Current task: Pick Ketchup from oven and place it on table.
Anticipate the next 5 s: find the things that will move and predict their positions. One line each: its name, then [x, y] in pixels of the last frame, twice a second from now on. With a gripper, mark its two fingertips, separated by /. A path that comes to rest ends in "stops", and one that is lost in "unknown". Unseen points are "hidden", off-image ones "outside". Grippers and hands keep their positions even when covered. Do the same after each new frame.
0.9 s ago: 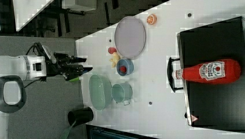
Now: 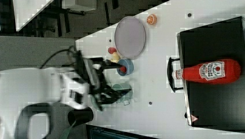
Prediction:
red plush ketchup bottle: [210, 72] [210, 72] [210, 72] [209, 72] [205, 75] [173, 66] [121, 51] [113, 59] [120, 64] [136, 68] [151, 71]
black two-finger gripper: [123, 66]/[131, 90] [164, 63]/[170, 91] [196, 61]/[199, 91] [211, 62]/[211, 88] [208, 63]/[207, 87] [175, 54]/[175, 78] [119, 41]/[122, 65] [111, 52]/[117, 66] [116, 58]/[123, 69] [129, 62]/[136, 74] [138, 65]/[146, 77]

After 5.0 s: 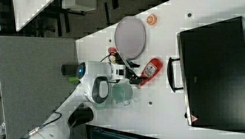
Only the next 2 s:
black two-finger gripper: [140, 66]/[148, 78] [114, 55]/[122, 69] [94, 50]/[103, 65] [79, 49]/[89, 65] [80, 50]/[89, 65]

